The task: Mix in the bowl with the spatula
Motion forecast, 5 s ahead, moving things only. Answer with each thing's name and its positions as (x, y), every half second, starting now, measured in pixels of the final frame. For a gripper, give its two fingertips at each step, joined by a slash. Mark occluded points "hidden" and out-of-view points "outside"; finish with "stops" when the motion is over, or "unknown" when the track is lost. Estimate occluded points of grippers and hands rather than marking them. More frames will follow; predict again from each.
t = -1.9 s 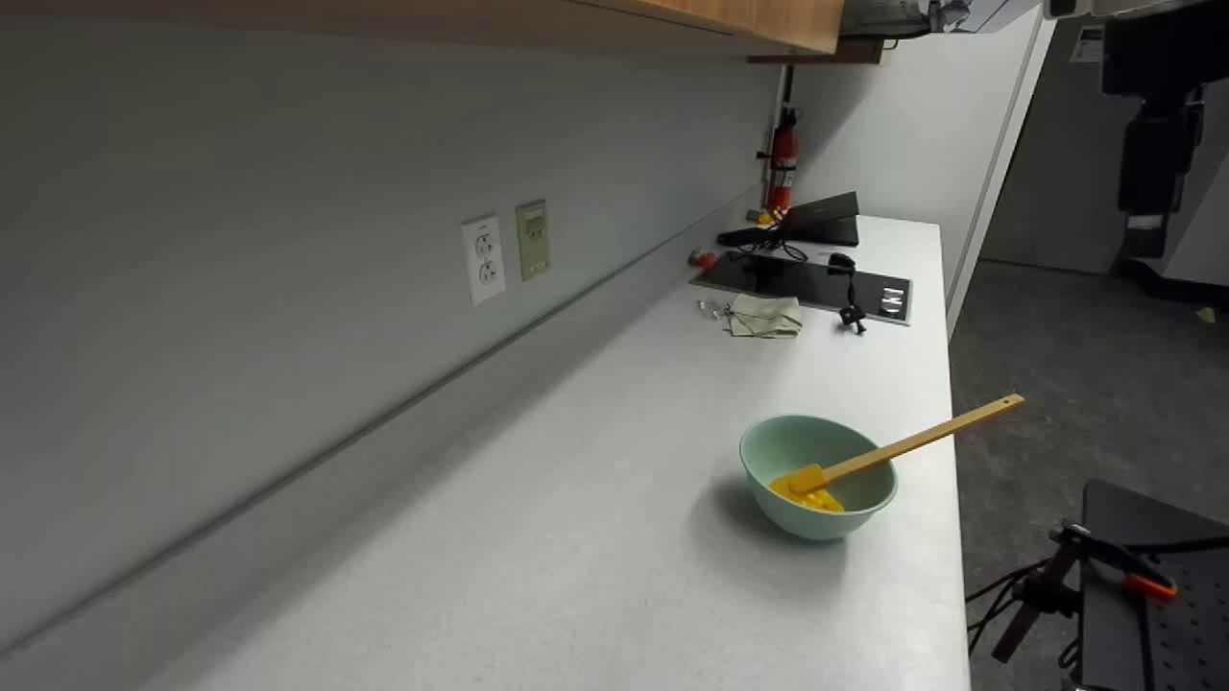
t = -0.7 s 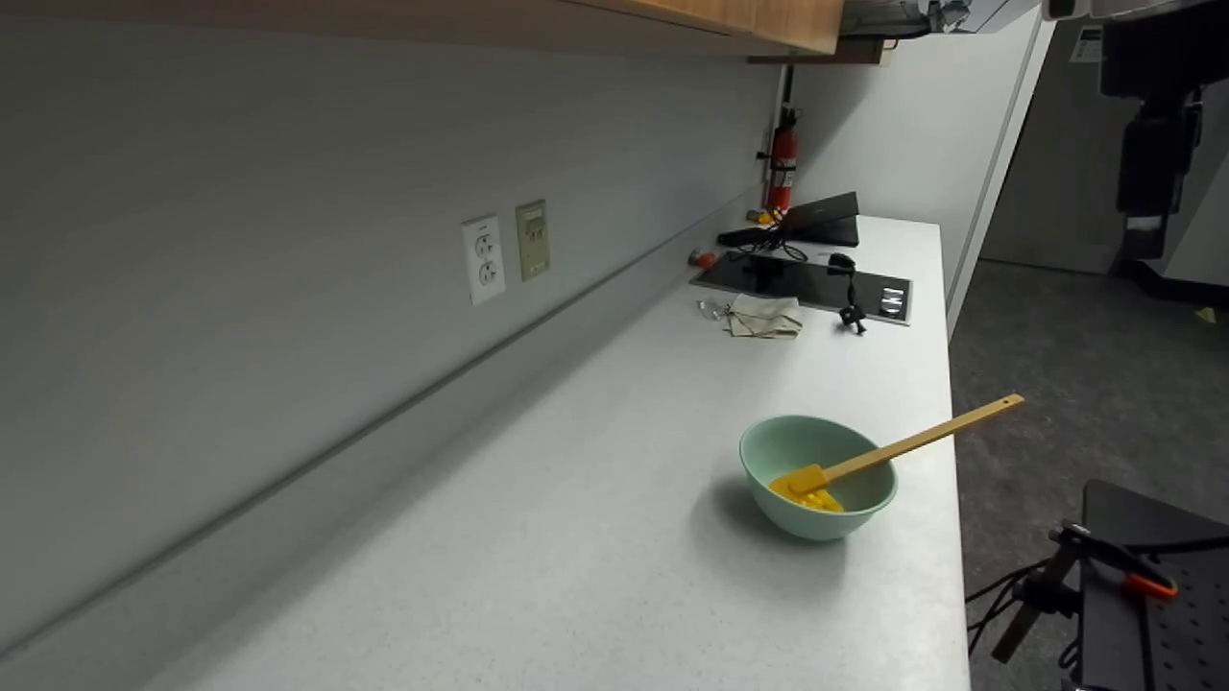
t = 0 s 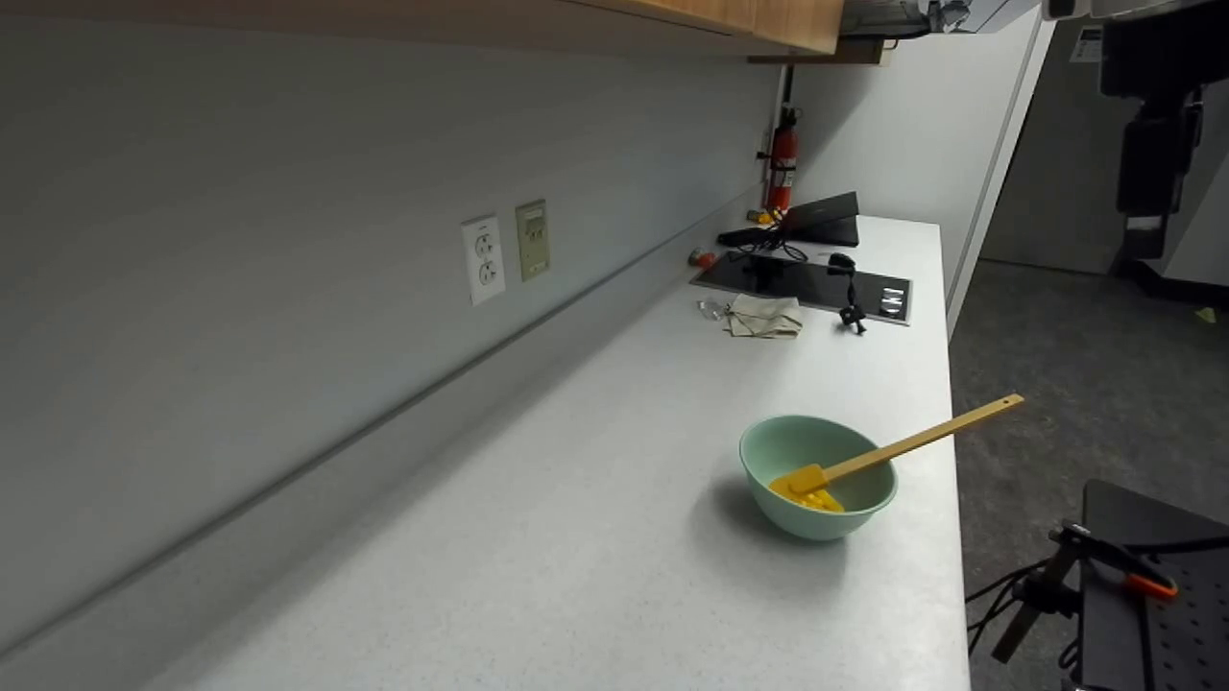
gripper: (1161, 210)/(1143, 252) (1157, 212)/(1139, 254) (1090, 224)/(1082, 266) (1000, 282)/(1007, 330) (984, 303)/(992, 352) (958, 323)/(969, 377) (940, 341)/(953, 398) (931, 355)/(947, 413) (897, 379)/(926, 438) (904, 410)/(942, 469) (934, 414)/(978, 471)

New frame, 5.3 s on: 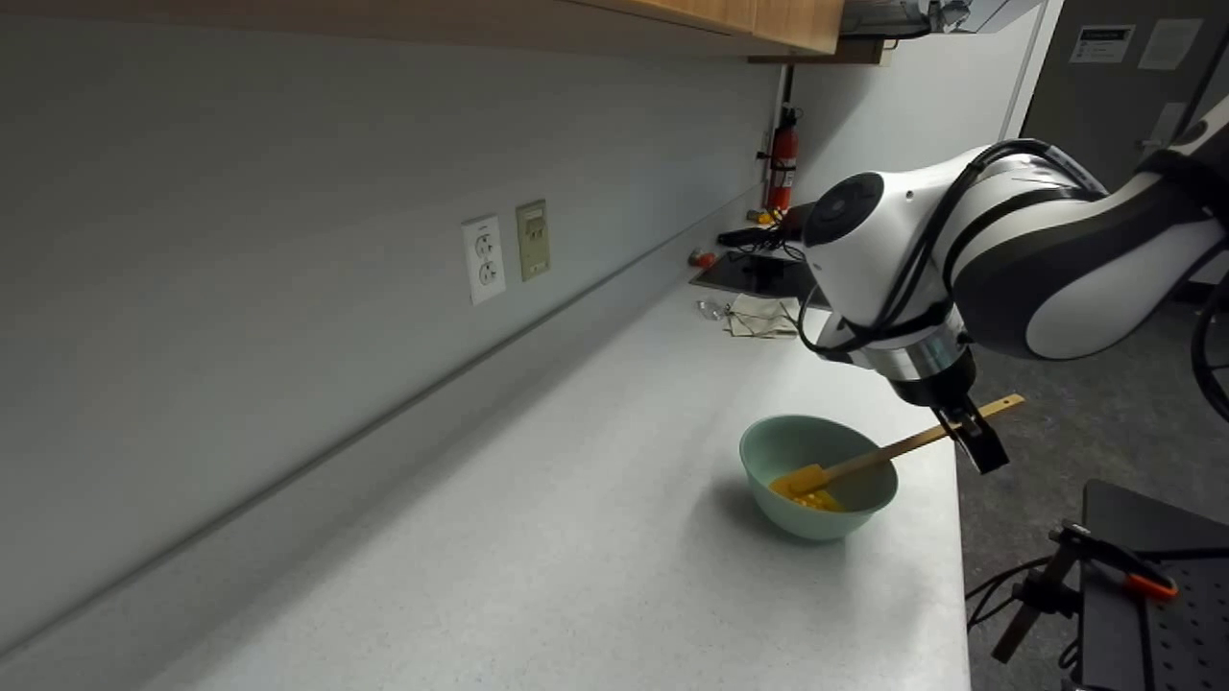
yellow spatula with wooden handle: (895, 449) (889, 446) (882, 441) (888, 440) (896, 440) (903, 438) (909, 412) (906, 385) (907, 397) (908, 409) (910, 417)
gripper: (945, 413)/(986, 466) (948, 423)/(968, 449) (945, 425)/(953, 436) (962, 390)/(971, 401) (954, 391)/(964, 402) (964, 405)/(974, 415) (969, 371)/(978, 381) (962, 350)/(972, 361) (951, 361)/(961, 371) (945, 376)/(956, 386) (962, 376)/(973, 385)

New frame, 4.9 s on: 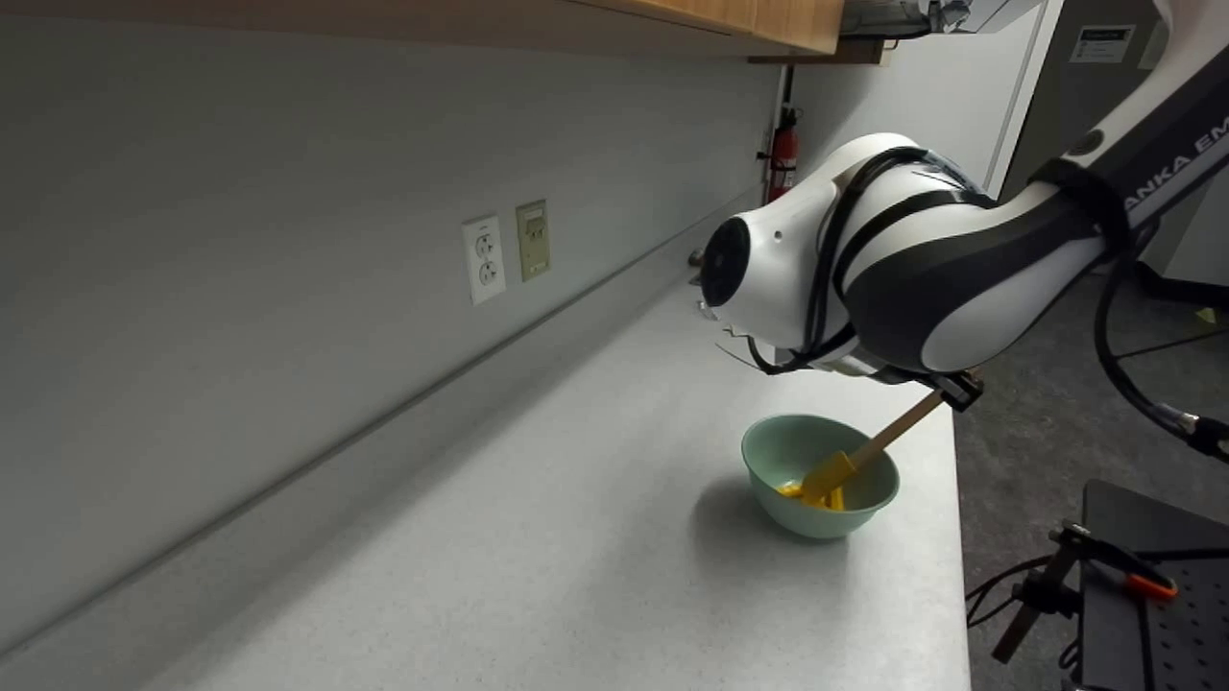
yellow spatula with wooden handle: (908, 418) (908, 402) (907, 393) (912, 410) (926, 422) (933, 419) (929, 421) (925, 422) (910, 424) (877, 422) (835, 418)
mint green bowl: (820, 474) (819, 472) (817, 469) (816, 468) (820, 469) (824, 470) (824, 470) (824, 470) (820, 466) (799, 456) (767, 443)
yellow food pieces: (814, 493) (813, 491) (811, 487) (809, 485) (812, 484) (816, 484) (817, 484) (818, 484) (812, 479) (792, 469) (764, 458)
gripper: (959, 376)/(971, 386) (961, 368)/(971, 378) (960, 357)/(969, 368) (964, 376)/(975, 387) (981, 383)/(994, 393) (985, 372)/(995, 384) (963, 391)/(972, 403) (984, 386)/(993, 398) (966, 396)/(976, 408) (950, 390)/(957, 403) (895, 404)/(899, 417)

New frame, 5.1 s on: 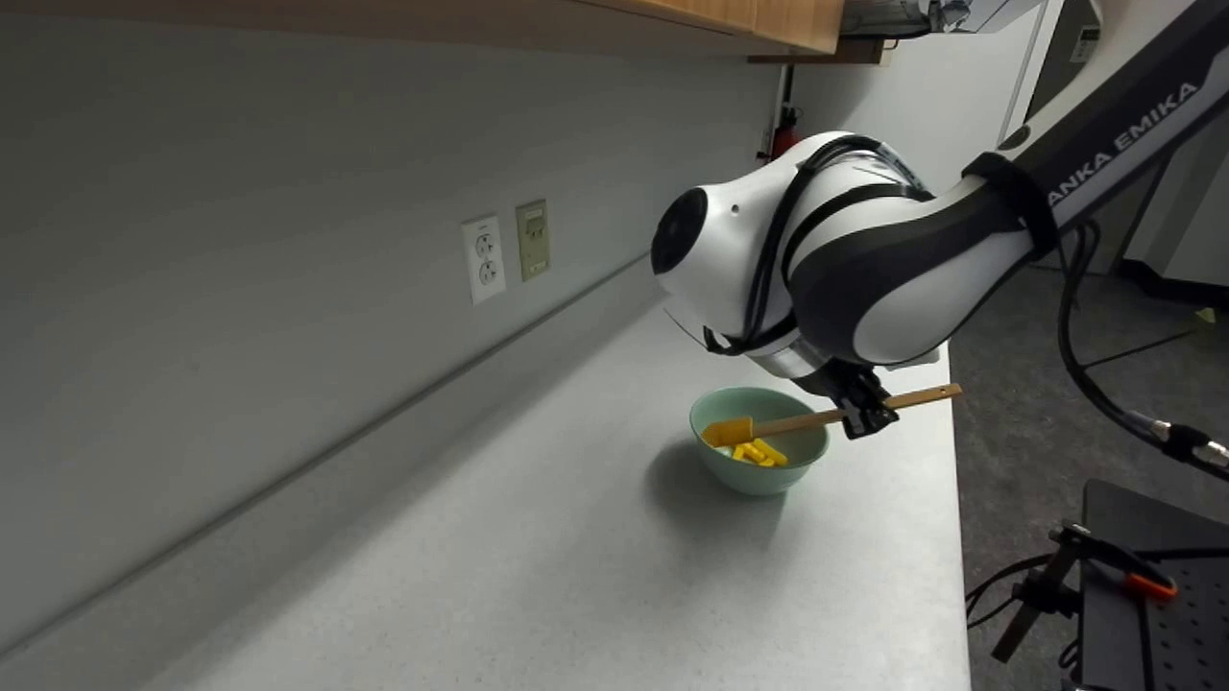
gripper: (884, 404)/(888, 417) (878, 404)/(881, 416) (893, 414)/(898, 426) (900, 409)/(906, 420) (897, 410)/(901, 422) (881, 406)/(887, 431) (869, 383)/(879, 442) (883, 363)/(895, 427) (915, 358)/(931, 424) (939, 331)/(951, 395) (931, 293)/(933, 345)

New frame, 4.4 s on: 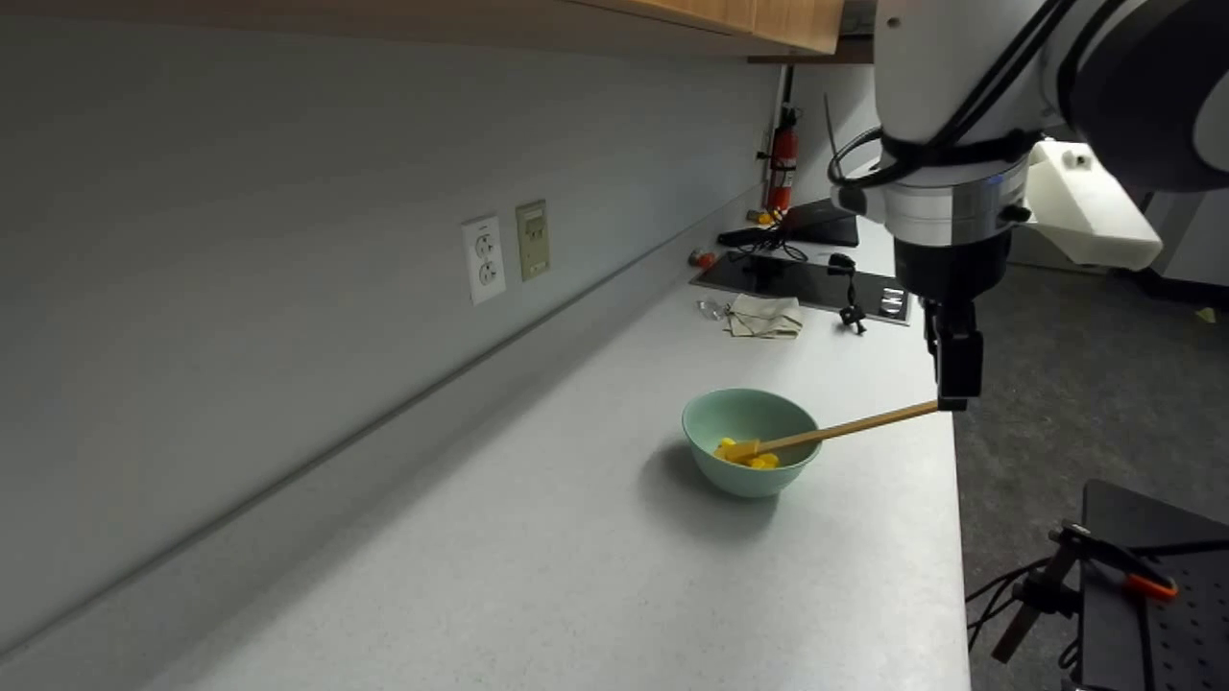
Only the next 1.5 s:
gripper: (936, 338)/(949, 403) (936, 300)/(939, 355) (916, 281)/(917, 324) (917, 284)/(918, 324)

